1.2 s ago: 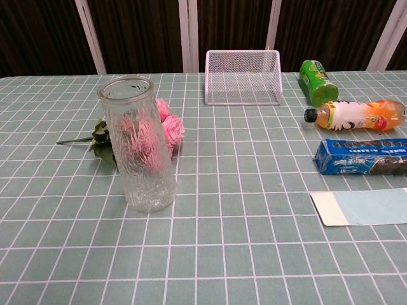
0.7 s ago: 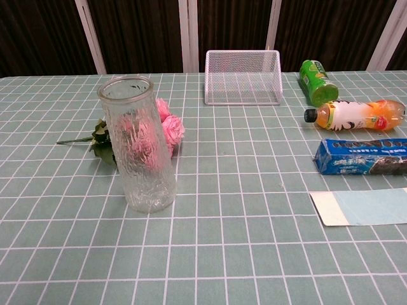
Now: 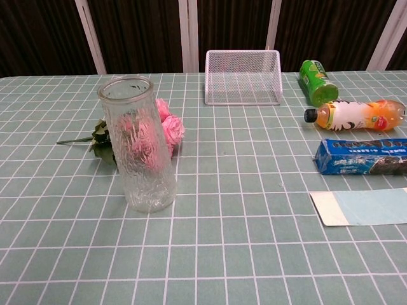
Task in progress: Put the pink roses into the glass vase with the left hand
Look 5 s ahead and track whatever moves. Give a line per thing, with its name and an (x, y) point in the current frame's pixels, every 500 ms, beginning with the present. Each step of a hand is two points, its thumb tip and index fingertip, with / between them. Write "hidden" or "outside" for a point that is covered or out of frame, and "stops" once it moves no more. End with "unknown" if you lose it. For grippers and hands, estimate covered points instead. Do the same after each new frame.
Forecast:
pink rose bouquet: (132, 135) (132, 135) (132, 135) (132, 135) (131, 135) (127, 120) (123, 86) (87, 26) (74, 0) (90, 0) (112, 0)
left robot hand: outside (26, 137)/(43, 87) (61, 145)/(81, 94) (106, 154)/(128, 108) (124, 152)/(141, 119) (126, 134)/(137, 109) (115, 97)/(126, 74) outside outside outside outside

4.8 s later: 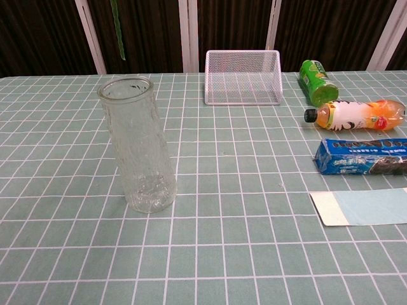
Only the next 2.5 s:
pink rose bouquet: (103, 0) (116, 0) (124, 19) (135, 49) stops
left robot hand: outside outside outside (143, 46)/(130, 24) (125, 60)/(113, 23) outside

